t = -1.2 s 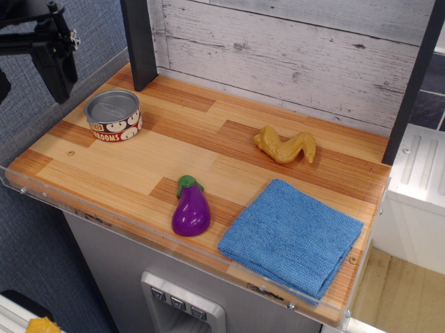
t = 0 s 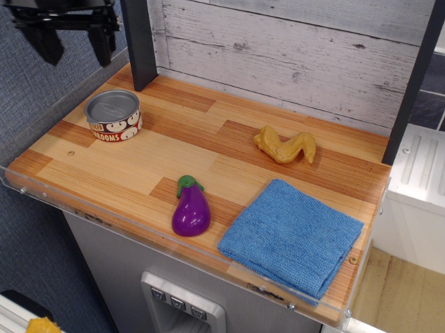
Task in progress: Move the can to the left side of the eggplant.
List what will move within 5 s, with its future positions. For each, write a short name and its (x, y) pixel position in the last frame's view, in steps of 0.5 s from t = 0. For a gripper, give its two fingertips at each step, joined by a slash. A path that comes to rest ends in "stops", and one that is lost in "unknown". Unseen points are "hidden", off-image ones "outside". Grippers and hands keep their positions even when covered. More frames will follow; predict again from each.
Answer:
mushroom can: (114, 116) (114, 116) (114, 116) (114, 122) (114, 133) (115, 144) (115, 157) (117, 174) (118, 185) stops
black robot gripper: (54, 65)/(105, 66) (94, 69)/(133, 72) (106, 79)/(143, 83) (108, 93)/(146, 96) (103, 108)/(145, 110) (98, 124)/(143, 125) (96, 139)/(144, 140) (98, 154)/(146, 156) (101, 160)/(149, 163) (112, 147)/(159, 152) (155, 133)/(201, 145)

